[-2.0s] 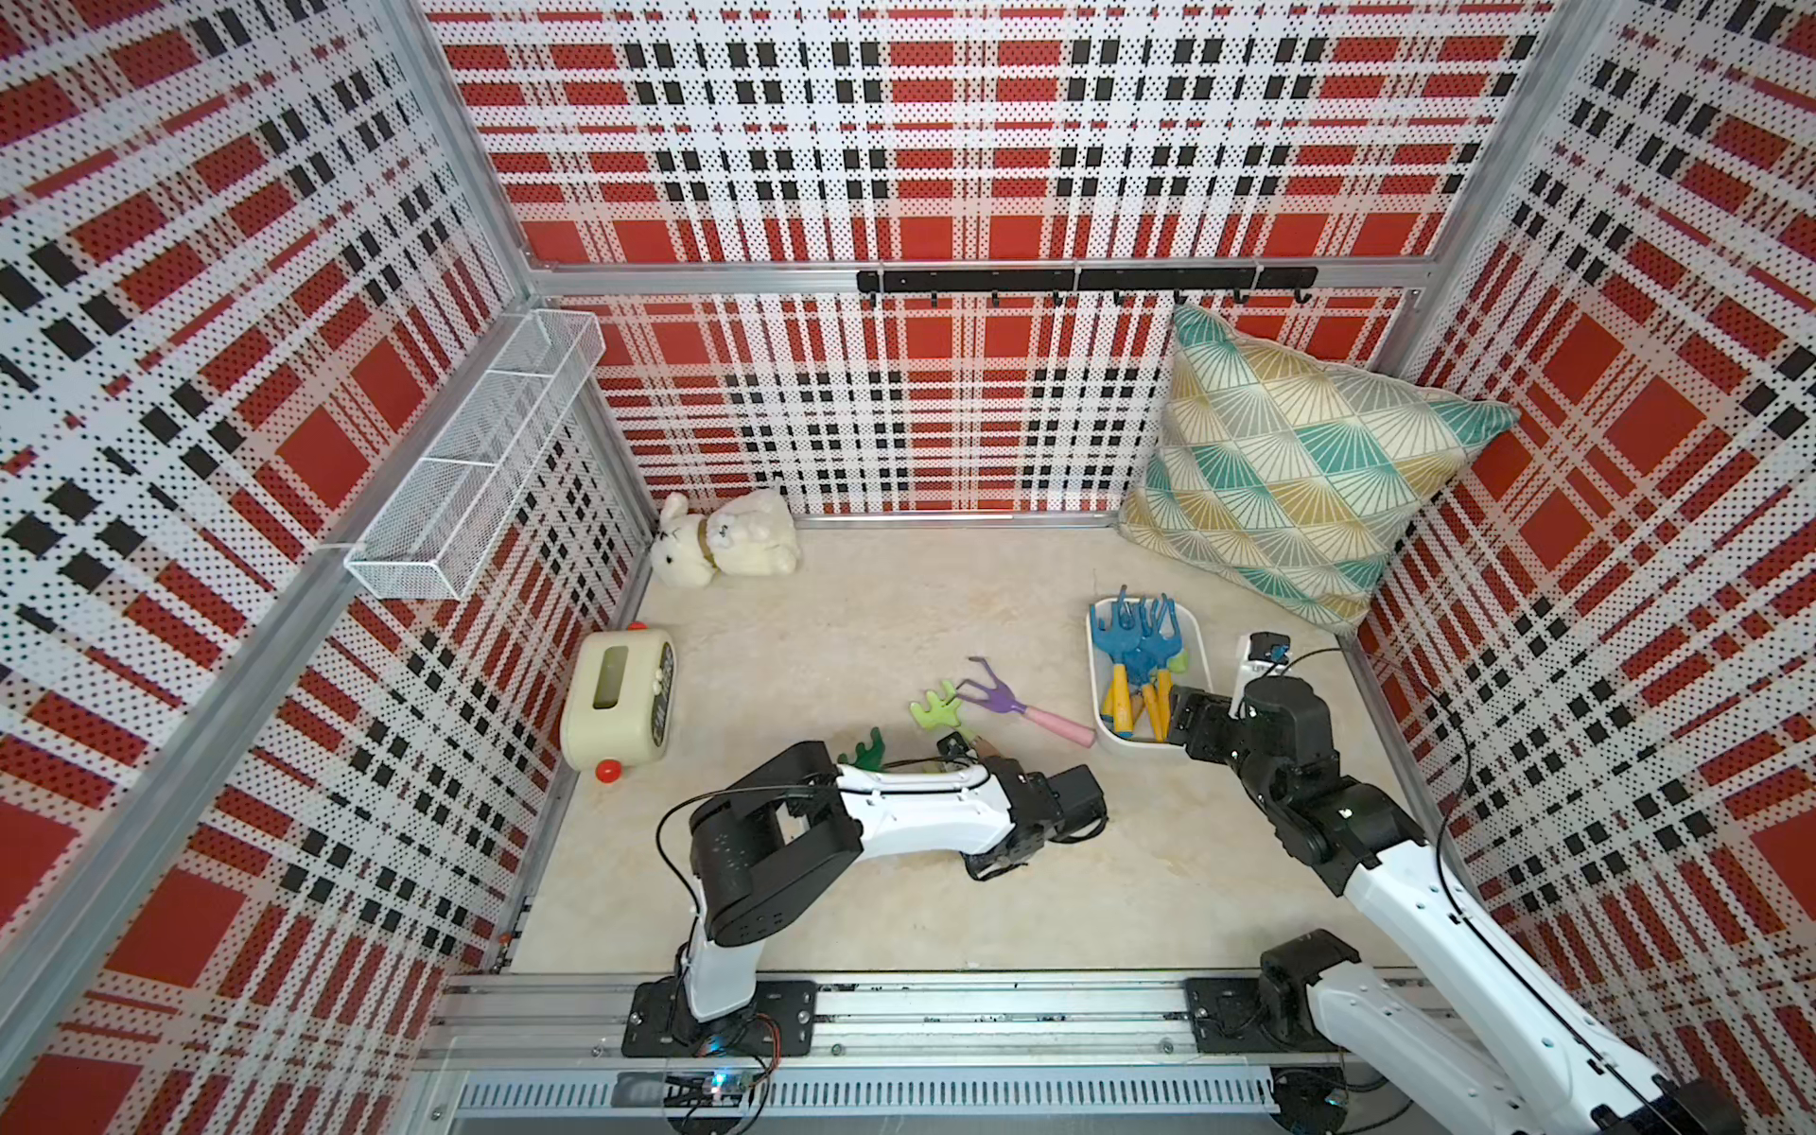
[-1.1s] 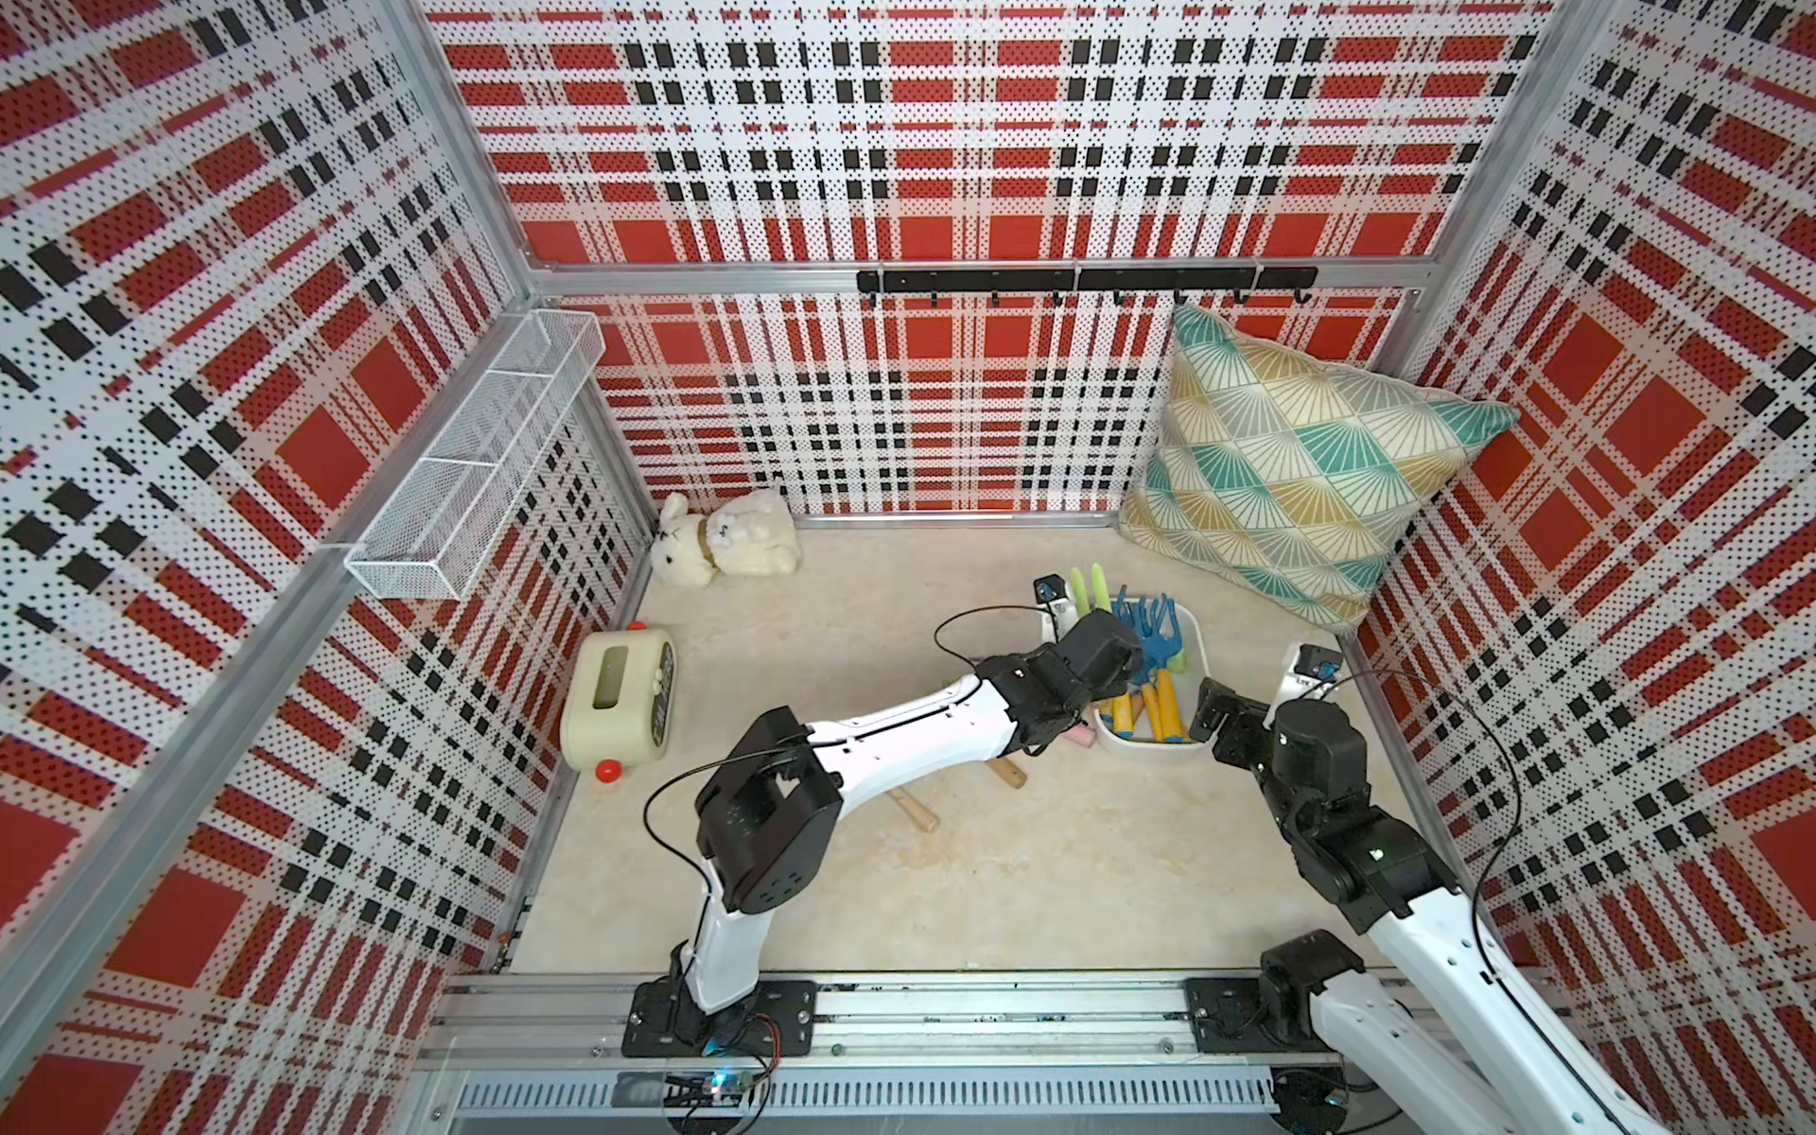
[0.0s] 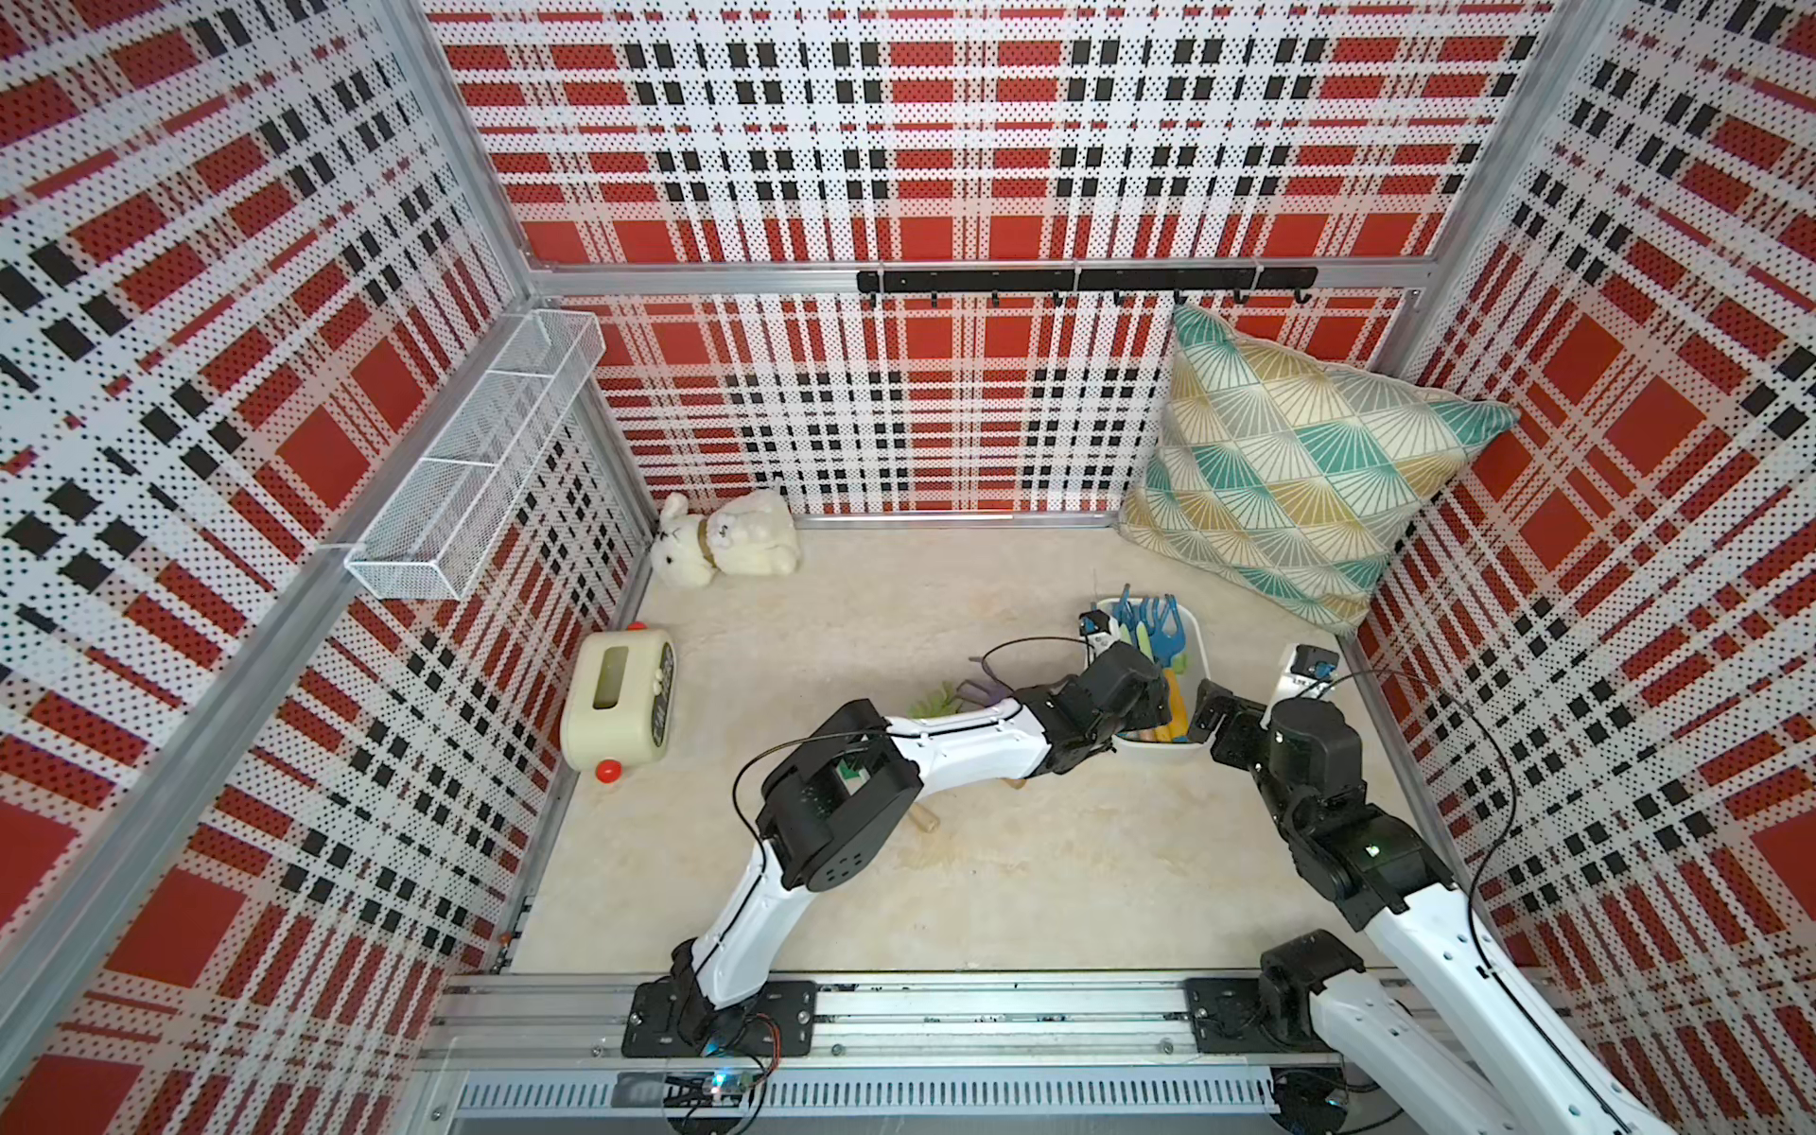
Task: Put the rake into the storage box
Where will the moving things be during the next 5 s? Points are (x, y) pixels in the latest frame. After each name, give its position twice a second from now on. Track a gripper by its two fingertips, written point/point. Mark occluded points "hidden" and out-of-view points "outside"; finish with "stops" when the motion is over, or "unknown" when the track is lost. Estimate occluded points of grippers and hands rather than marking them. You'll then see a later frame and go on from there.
lime rake with wooden handle: (965, 735) hidden (965, 735) (965, 735) (964, 736) (957, 740) (940, 749) (925, 749) (926, 722) (1063, 628) (1133, 643)
robot's left gripper: (1119, 691)/(1168, 684) (1057, 687)/(1112, 678) (925, 723)/(977, 709) (853, 754)/(900, 733) (831, 765)/(876, 742) (826, 766)/(870, 741) (822, 769)/(865, 744) (811, 772)/(852, 746) stops
robot's right gripper: (1204, 685)/(1281, 708) (1179, 692)/(1253, 708) (1100, 719)/(1145, 715) (1007, 753)/(1047, 737) (982, 777)/(1017, 757) (981, 779)/(996, 770) (963, 793)/(977, 784) (941, 787)/(953, 784) (928, 771)/(937, 771) (1052, 674)/(1067, 676) (1135, 688)/(1153, 689)

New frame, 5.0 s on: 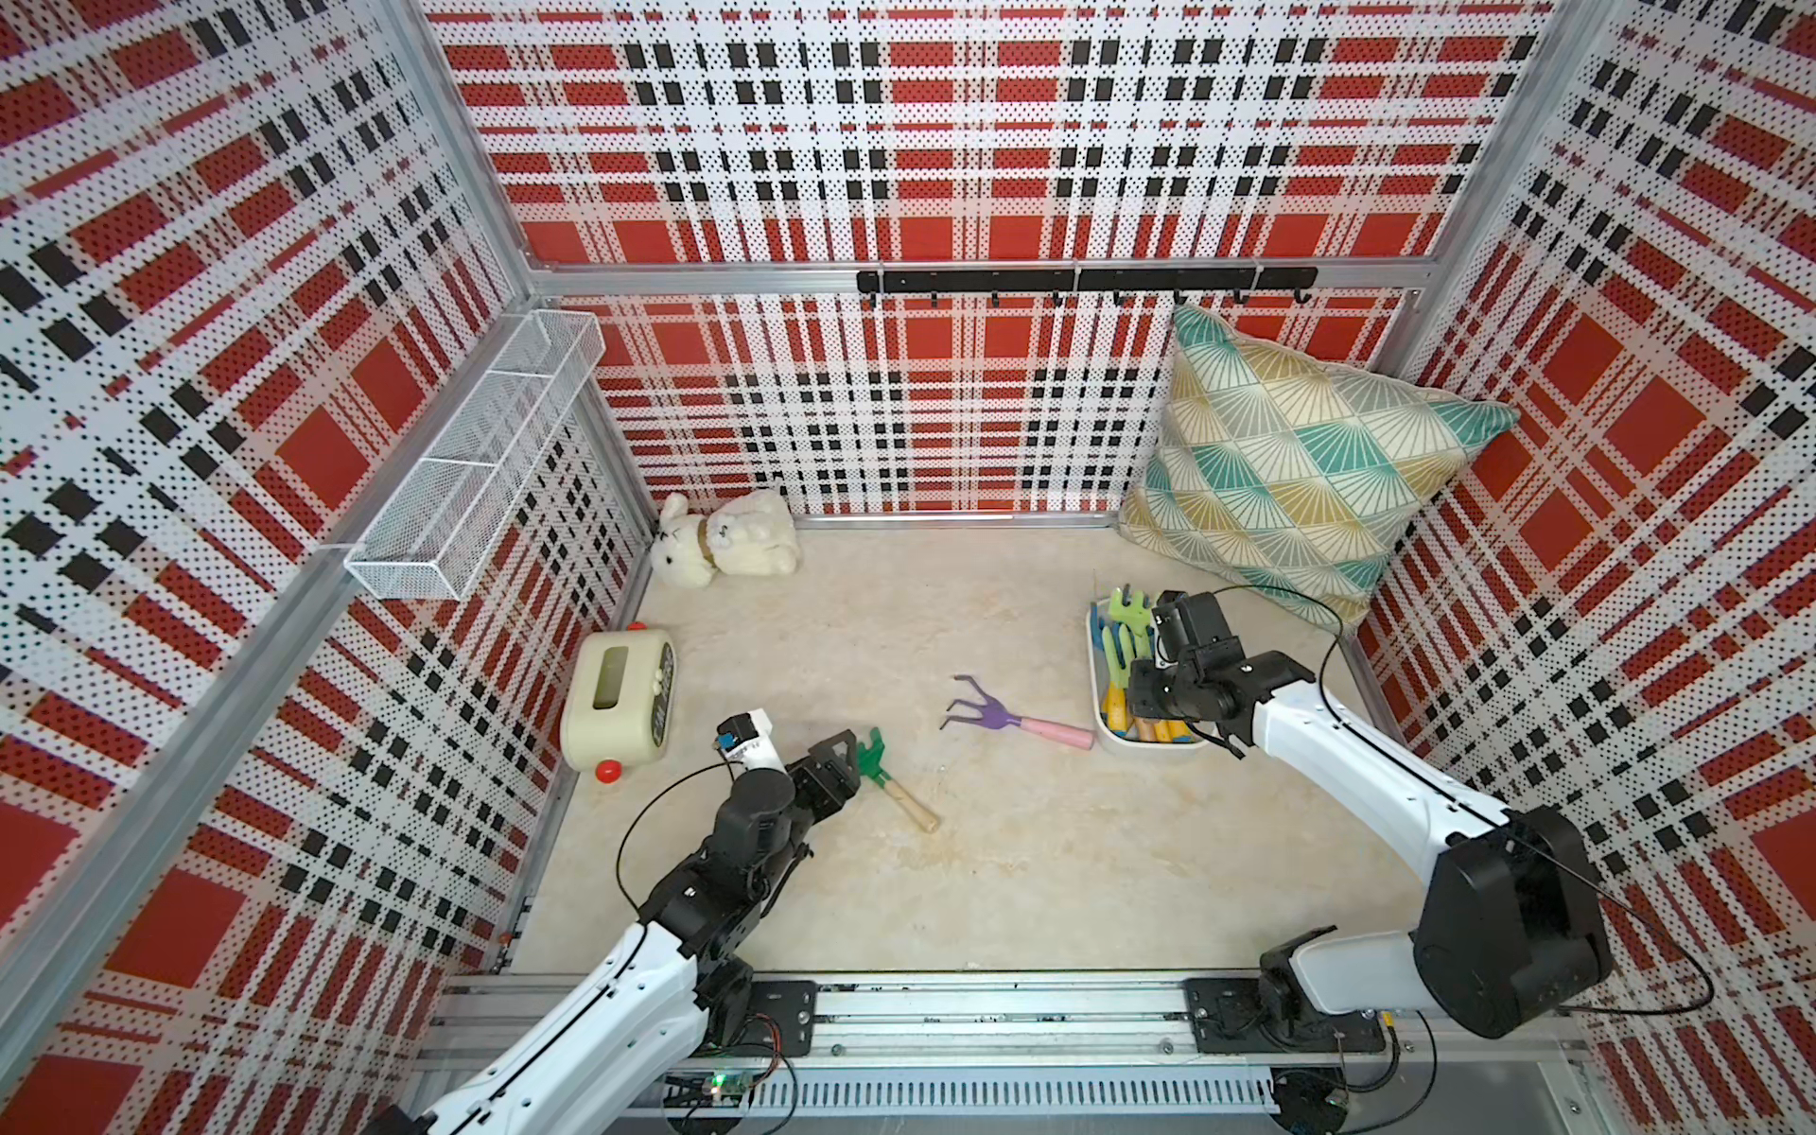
lime rake with wooden handle: (1138, 644) (1138, 670) (1141, 684) (1139, 676) stops
purple rake with pink handle: (1016, 718) (1016, 718) (1016, 718) (1016, 718) (1016, 718) (1016, 718) (1016, 718) (1015, 719) (1012, 728) (1021, 735) (1068, 689)
robot's left gripper: (812, 760)/(852, 736) (812, 767)/(852, 742) (811, 772)/(851, 748) (810, 773)/(851, 748) (809, 772)/(850, 747) (808, 774)/(849, 749) (824, 786)/(875, 757) (851, 816)/(912, 793) stops
robot's right gripper: (1135, 689)/(1154, 690) (1128, 709)/(1162, 711) (1127, 704)/(1167, 706) (1139, 718)/(1156, 718) (1128, 690)/(1146, 690) (1120, 692)/(1156, 691) (1052, 697)/(1098, 689) (1015, 723)/(1059, 703) (1014, 757)/(1039, 741) (1025, 769)/(1037, 762) (1091, 688)/(1105, 686)

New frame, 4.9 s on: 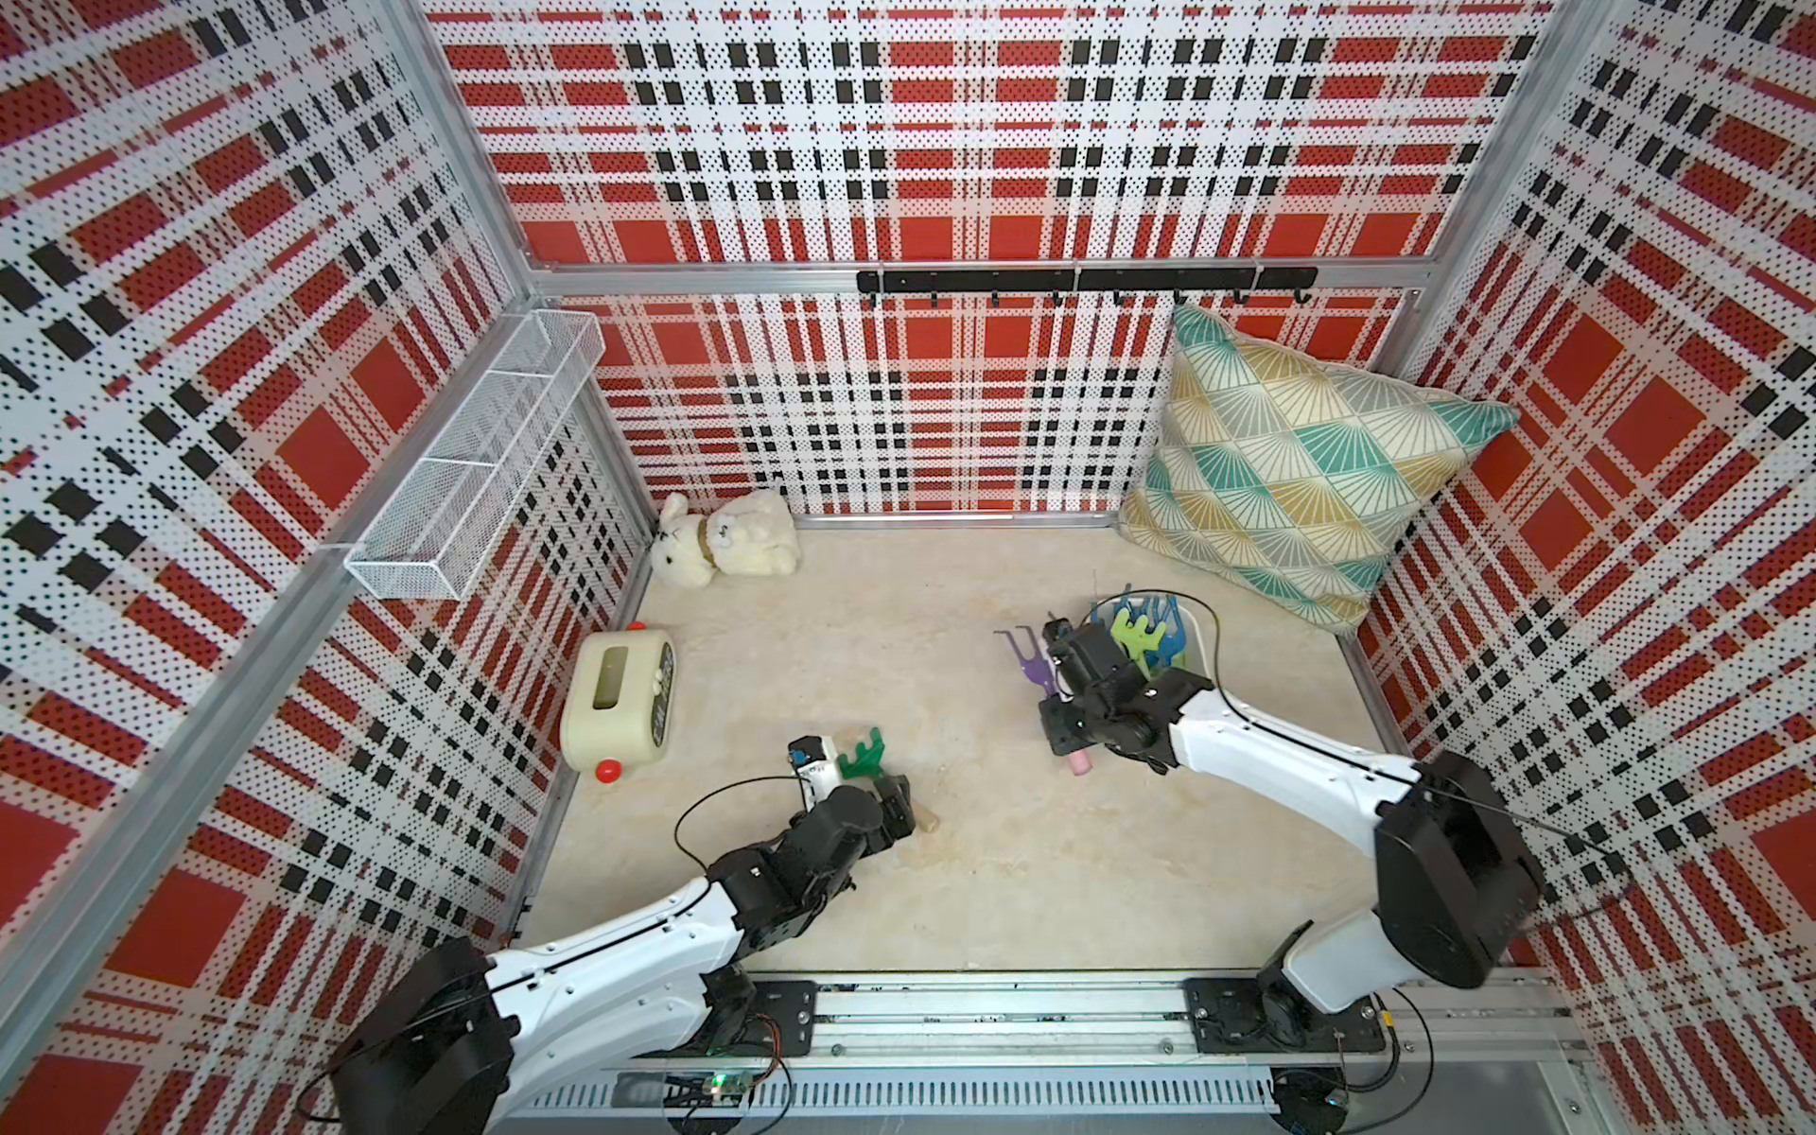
purple rake with pink handle: (1050, 695) (1118, 672) (1153, 669) stops
dark green rake with wooden handle: (888, 780) (888, 780) (888, 780) (888, 780) (888, 780) hidden (934, 752) (1029, 689) (1124, 636) (1134, 658) (1146, 678)
robot's left gripper: (845, 806)/(906, 782) (854, 805)/(916, 783) (853, 800)/(913, 777) (870, 789)/(914, 767) (876, 789)/(915, 764) (895, 799)/(924, 784) (915, 783)/(929, 778) (1036, 659)/(1050, 655) (1118, 651)/(1132, 648) (1136, 678)/(1152, 673) (1113, 672)/(1147, 662)
robot's right gripper: (1052, 717)/(1066, 713) (1151, 669)/(1166, 669) (1137, 674)/(1167, 673) (1143, 664)/(1203, 671) (1165, 652)/(1227, 668) (1166, 646)/(1227, 661) (1166, 653)/(1226, 668) (1197, 644)/(1266, 666) (1205, 643)/(1275, 666) (1202, 643)/(1271, 666) (1192, 645)/(1260, 666)

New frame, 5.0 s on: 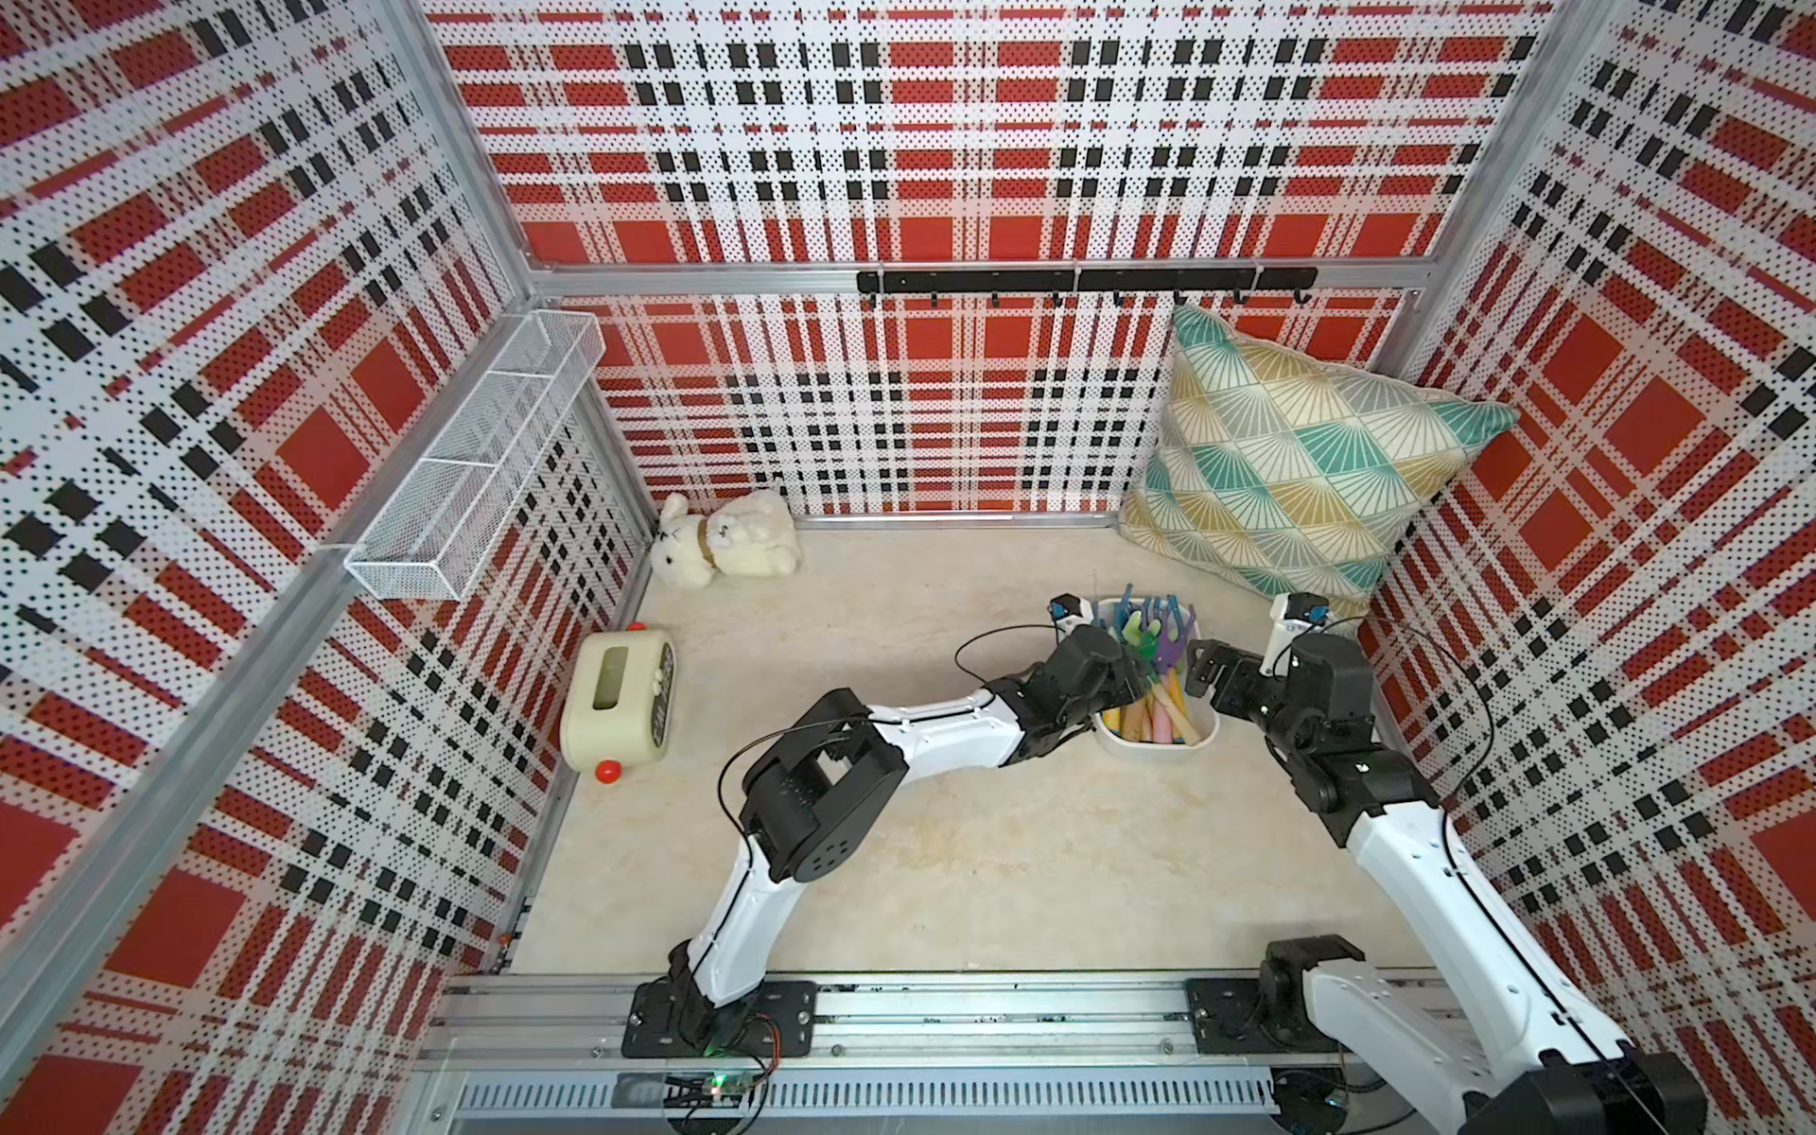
robot's left gripper: (1113, 672)/(1147, 662) (1058, 667)/(1095, 657) (966, 717)/(1006, 707) (945, 712)/(985, 701) (913, 709)/(974, 695) (781, 679)/(850, 654) (685, 711)/(758, 681) (679, 716)/(753, 695) (691, 678)/(765, 662) (701, 664)/(774, 652) (701, 664)/(774, 652)
robot's right gripper: (1192, 645)/(1260, 666) (1159, 678)/(1209, 691) (1149, 682)/(1184, 684) (1140, 678)/(1169, 680) (1119, 657)/(1186, 662) (1174, 638)/(1249, 651) (1210, 663)/(1290, 677) (1241, 673)/(1317, 696) (1219, 672)/(1293, 688) (1189, 647)/(1259, 650) (1185, 654)/(1255, 657)

